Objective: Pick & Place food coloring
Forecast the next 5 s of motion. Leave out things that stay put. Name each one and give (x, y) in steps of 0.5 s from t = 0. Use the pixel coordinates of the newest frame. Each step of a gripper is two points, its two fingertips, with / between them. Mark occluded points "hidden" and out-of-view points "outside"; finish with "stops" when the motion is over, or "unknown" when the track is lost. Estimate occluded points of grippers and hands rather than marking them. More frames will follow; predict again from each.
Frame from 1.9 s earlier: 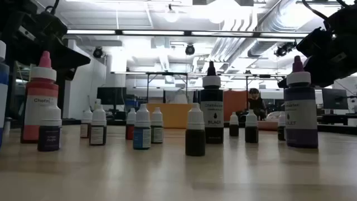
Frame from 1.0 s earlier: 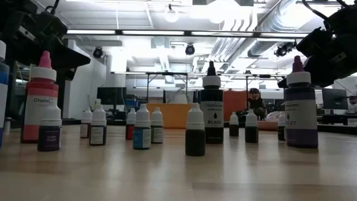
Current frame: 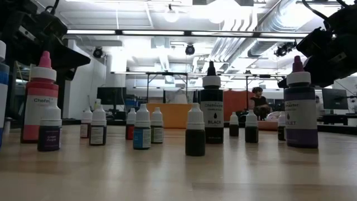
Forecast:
right gripper: (278, 84)/(280, 86) (276, 84)/(278, 86) (274, 83)/(276, 84) (269, 74)/(271, 76) (264, 63)/(265, 65) (253, 46)/(255, 48) (238, 27)/(240, 28) (226, 27)/(228, 28) (230, 56)/(233, 58) (237, 79)/(240, 80) (238, 89)/(241, 90)

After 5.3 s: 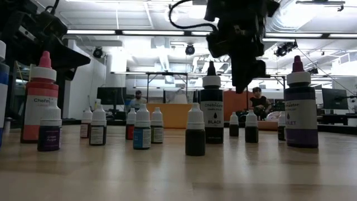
small dark dropper bottle with white cap: (234, 124) (234, 124) (234, 124) (234, 124) (234, 124) (234, 124) (234, 124) (234, 124) (228, 106) (211, 58) (194, 53)
right gripper: (237, 92)/(240, 93) (234, 99)/(237, 100) (231, 108)/(238, 109) (227, 111)/(238, 113) (227, 117)/(240, 118) (228, 120)/(240, 121) (229, 121)/(239, 121) (230, 121)/(237, 121) (225, 102)/(231, 101) (210, 54)/(215, 55) (193, 50)/(197, 50)

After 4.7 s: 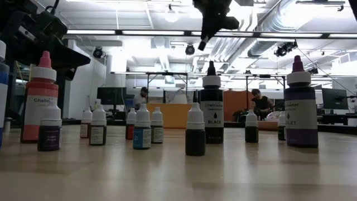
small dark dropper bottle with white cap: (204, 42) (187, 60) (190, 97) hidden hidden hidden hidden hidden hidden hidden hidden
right gripper: (202, 39)/(208, 40) (186, 57)/(191, 57) (188, 93)/(194, 93) (190, 108)/(195, 108) (192, 111)/(197, 111) (191, 111)/(198, 111) (191, 112)/(198, 112) (192, 98)/(199, 98) (196, 64)/(200, 64) (202, 49)/(205, 49) (203, 71)/(210, 71)

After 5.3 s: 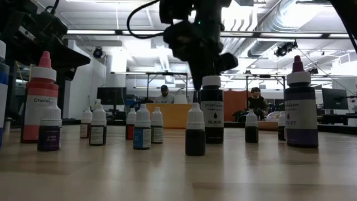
small dark dropper bottle with white cap: hidden hidden hidden hidden hidden hidden hidden hidden (190, 91) (189, 59) (184, 60)
right gripper: (197, 90)/(208, 92) (194, 102)/(206, 103) (192, 114)/(204, 115) (191, 117)/(203, 117) (190, 119)/(203, 119) (190, 120)/(201, 120) (191, 121)/(198, 121) (192, 120)/(198, 120) (187, 87)/(195, 87) (186, 55)/(192, 56) (182, 63)/(187, 63)

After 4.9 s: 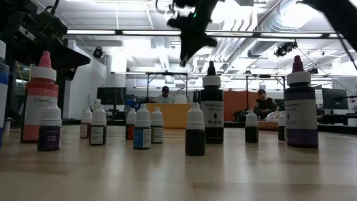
right gripper: (181, 58)/(187, 58) (184, 83)/(189, 83) (186, 108)/(192, 108) (184, 112)/(189, 112) (183, 113)/(189, 113) (181, 113)/(190, 113) (186, 91)/(193, 92) (191, 69)/(196, 71) (196, 43)/(201, 49) (248, 56)/(254, 59) (262, 77)/(273, 80)

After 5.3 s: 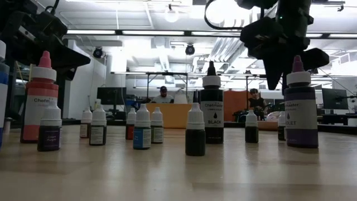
small labeled dropper bottle with white cap: (283, 127) (283, 127) (283, 127) (283, 127) (283, 127) (282, 127) (266, 108) (246, 85) (224, 69) (196, 76) (178, 81)
right gripper: (271, 89)/(284, 92) (272, 105)/(287, 106) (273, 115)/(289, 116) (275, 118)/(289, 119) (277, 120)/(288, 120) (279, 121)/(286, 121) (263, 103)/(270, 103) (244, 80)/(250, 80) (222, 63)/(228, 63) (194, 72)/(199, 73) (177, 78)/(182, 78)

